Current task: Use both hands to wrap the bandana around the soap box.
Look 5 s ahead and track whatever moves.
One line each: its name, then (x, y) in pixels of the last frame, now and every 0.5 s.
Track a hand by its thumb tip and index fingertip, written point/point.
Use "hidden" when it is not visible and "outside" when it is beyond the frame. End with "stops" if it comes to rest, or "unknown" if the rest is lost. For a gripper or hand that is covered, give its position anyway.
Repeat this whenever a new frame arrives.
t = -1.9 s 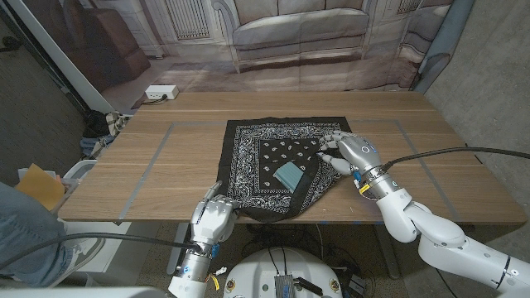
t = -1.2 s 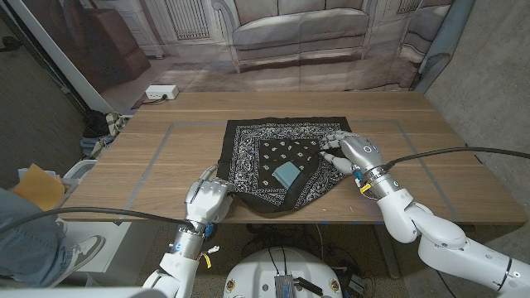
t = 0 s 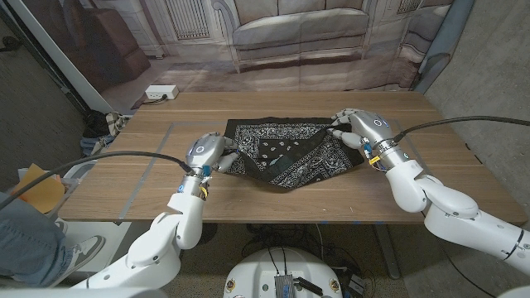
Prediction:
black paisley bandana: (289, 150) (291, 143) (293, 138) stops
left robot hand: (238, 154)/(237, 149) (234, 138)/(233, 134) (237, 128)/(232, 125) (238, 114)/(234, 112) (232, 114)/(228, 112) (230, 117)/(227, 115) (233, 119)/(230, 116) (235, 122)/(233, 118) (236, 124)/(235, 119) (238, 126)/(237, 119) (239, 125)/(237, 115)
right robot hand: (328, 130)/(332, 125) (333, 124)/(337, 118) (337, 123)/(342, 118) (340, 122)/(344, 118) (339, 126)/(345, 122) (340, 132)/(346, 127) (340, 135)/(346, 130) (340, 136)/(346, 131) (339, 138)/(344, 133) (337, 139)/(342, 132) (336, 133)/(340, 123)

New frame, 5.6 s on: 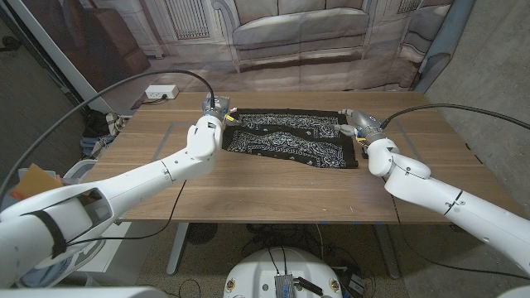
left robot hand: (241, 123)/(237, 109) (246, 132)/(242, 113) (252, 141)/(248, 116) (257, 150)/(254, 122) (259, 157)/(257, 130) (259, 159)/(257, 133) (260, 158)/(258, 134) (260, 156)/(259, 133) (261, 154)/(260, 133) (260, 149)/(258, 132) (258, 143)/(255, 132)
right robot hand: (335, 127)/(339, 112) (324, 137)/(327, 120) (314, 148)/(316, 128) (305, 157)/(308, 136) (302, 163)/(306, 142) (302, 166)/(306, 144) (303, 166)/(307, 144) (302, 164)/(306, 144) (301, 162)/(306, 144) (301, 159)/(306, 144) (302, 154)/(306, 143)

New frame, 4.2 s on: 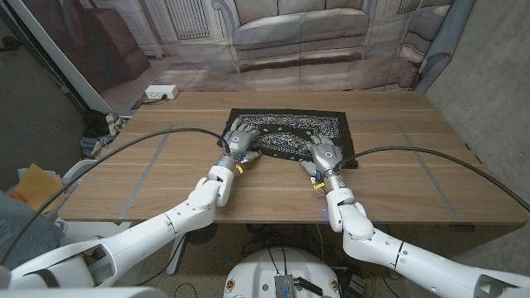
black paisley bandana: (290, 136) (290, 135) (290, 134) (290, 132) (289, 129) (287, 126) stops
left robot hand: (261, 153)/(260, 132) (259, 147)/(257, 132) (257, 140)/(254, 132) (257, 135)/(253, 128) (255, 124)/(253, 116) (253, 108)/(251, 101) (255, 103)/(253, 97) (257, 99)/(255, 93) (259, 100)/(260, 93) (261, 104)/(262, 99) (260, 106)/(261, 101)
right robot hand: (301, 161)/(306, 144) (301, 157)/(306, 144) (302, 152)/(306, 143) (303, 146)/(308, 138) (305, 134)/(310, 127) (307, 123)/(312, 116) (308, 120)/(313, 115) (308, 117)/(315, 113) (311, 120)/(316, 115) stops

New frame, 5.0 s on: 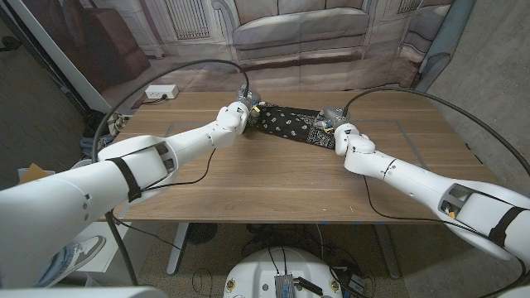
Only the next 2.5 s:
left robot hand: (260, 106)/(261, 101) (260, 112)/(259, 99) (260, 109)/(257, 93) (261, 103)/(253, 86) (262, 92)/(249, 77) (254, 82)/(240, 75)
right robot hand: (313, 123)/(318, 117) (312, 123)/(317, 113) (311, 119)/(318, 107) (313, 111)/(321, 100) (320, 98)/(327, 91) (329, 88)/(335, 85)

